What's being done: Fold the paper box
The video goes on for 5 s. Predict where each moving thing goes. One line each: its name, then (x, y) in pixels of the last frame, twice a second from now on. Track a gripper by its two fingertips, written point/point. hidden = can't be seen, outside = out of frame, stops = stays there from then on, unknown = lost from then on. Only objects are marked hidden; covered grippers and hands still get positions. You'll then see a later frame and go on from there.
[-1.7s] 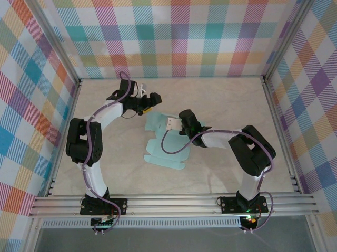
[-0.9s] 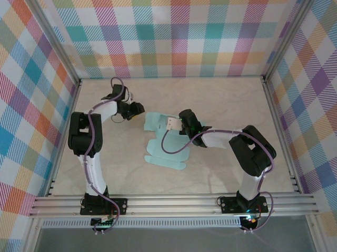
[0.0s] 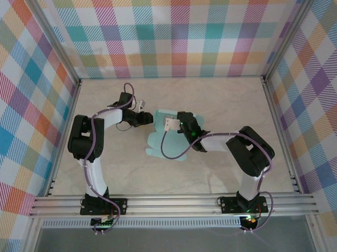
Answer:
robot's left gripper: (147, 123)/(153, 121) (145, 124)/(152, 123) (143, 124)/(151, 123) (144, 125)/(152, 124) (147, 123)/(154, 122) (150, 122)/(156, 122) (153, 120)/(156, 120) stops
robot's right gripper: (179, 114)/(179, 114) (176, 113)/(176, 113) (175, 113)/(175, 113) (175, 114)/(175, 114) (175, 114)/(175, 114) (173, 115)/(173, 115) (173, 115)/(173, 115) (173, 115)/(173, 115) (173, 115)/(173, 115) (171, 116)/(172, 113) (165, 131)/(171, 117)

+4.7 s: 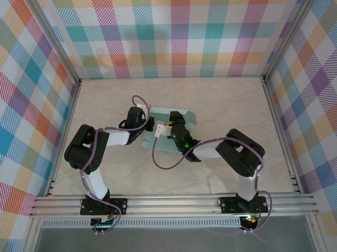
light blue paper box: (167, 129) (171, 131) (174, 133) (176, 136) (176, 137) (175, 137) (174, 137) (172, 138) (175, 137) stops
robot's left gripper: (152, 119)/(153, 119) (154, 118)/(154, 118) (162, 120)/(163, 121) (165, 122)/(166, 122) (165, 123)/(167, 124) (164, 125)/(166, 127) (165, 125)/(167, 125) (165, 124)/(168, 125) (167, 125)/(167, 125) stops
robot's right gripper: (169, 121)/(172, 112) (162, 131)/(171, 115) (184, 92)/(198, 92) (171, 106)/(180, 111) (169, 114)/(175, 118) stops

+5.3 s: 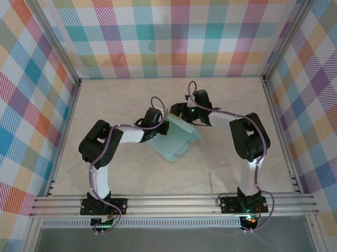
light blue paper box: (174, 135) (178, 132) (179, 131) (177, 133) (177, 135) (176, 137) (173, 137) (169, 142) (166, 149) (165, 149) (170, 148)
robot's left gripper: (167, 124)/(167, 124) (168, 123)/(168, 123) (169, 122)/(169, 122) (168, 125)/(168, 125) (166, 125)/(169, 126) (160, 124)/(166, 125) (161, 122)/(165, 123) (162, 126)/(164, 127) (157, 132)/(160, 133) (158, 132)/(161, 133) (161, 133)/(161, 133)
robot's right gripper: (169, 113)/(174, 117) (182, 100)/(190, 107) (190, 99)/(198, 105) (173, 113)/(181, 117) (172, 116)/(177, 120) (172, 116)/(177, 120) (171, 117)/(176, 121) (168, 122)/(173, 125) (164, 128)/(169, 132) (165, 130)/(169, 133) (165, 127)/(170, 130)

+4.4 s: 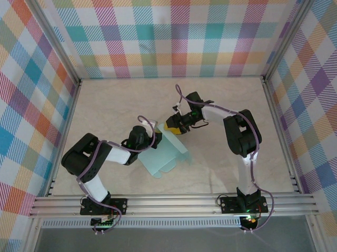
light blue paper box: (163, 150) (170, 148) (171, 148) (170, 149) (170, 150) (171, 150) (174, 148) (175, 144) (177, 138) (181, 124) (180, 132)
robot's left gripper: (158, 132)/(161, 133) (161, 133)/(161, 133) (161, 133)/(161, 133) (162, 133)/(162, 133) (161, 134)/(163, 135) (163, 135)/(163, 135) (163, 134)/(163, 135) (166, 132)/(166, 132) (168, 127)/(169, 127) (171, 114)/(171, 114) (172, 120)/(172, 120)
robot's right gripper: (164, 129)/(169, 133) (165, 126)/(170, 130) (163, 125)/(169, 129) (162, 125)/(168, 129) (163, 127)/(169, 130) (163, 127)/(168, 130) (162, 126)/(169, 129) (176, 114)/(185, 119) (197, 99)/(206, 105) (210, 106)/(217, 113) (192, 97)/(200, 102)

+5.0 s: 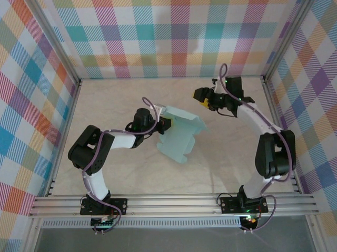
light blue paper box: (180, 132) (179, 139) (178, 142) (176, 143) (173, 142) (178, 134) (182, 127) (183, 120) (184, 114) (184, 109) (185, 112)
robot's left gripper: (172, 120)/(172, 120) (173, 124)/(173, 125) (171, 128)/(172, 128) (168, 129)/(169, 129) (165, 129)/(165, 129) (167, 124)/(168, 124) (169, 114)/(170, 114) (173, 106)/(173, 106) (174, 105)/(174, 104) (174, 106)/(174, 105) (174, 108)/(174, 108)
robot's right gripper: (192, 96)/(199, 102) (172, 111)/(179, 115) (170, 115)/(177, 119) (169, 118)/(173, 121) (166, 117)/(169, 121) (173, 110)/(180, 118) (208, 91)/(215, 100) (210, 101)/(214, 109) (196, 100)/(198, 105) (196, 99)/(197, 104) (195, 106)/(196, 108)

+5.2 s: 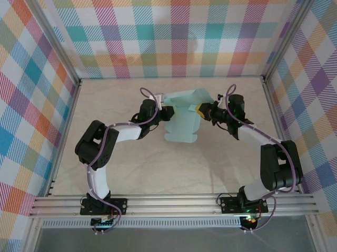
light blue paper box: (185, 113) (185, 113) (182, 114) (180, 115) (178, 115) stops
robot's left gripper: (174, 109)/(174, 109) (173, 109)/(173, 109) (170, 109)/(170, 109) (163, 109)/(163, 109) (161, 107)/(162, 107) (161, 108)/(162, 108) (161, 107)/(161, 107) (160, 107)/(161, 107) (161, 110)/(162, 110) (165, 111)/(165, 111) (164, 108)/(165, 108)
robot's right gripper: (196, 109)/(196, 109) (196, 110)/(196, 110) (199, 104)/(204, 112) (188, 85)/(198, 89) (177, 90)/(187, 93) (177, 93)/(182, 95) (179, 94)/(179, 94) (175, 92)/(183, 95) (205, 81)/(213, 86) (199, 92)/(202, 95) (188, 99)/(192, 100)

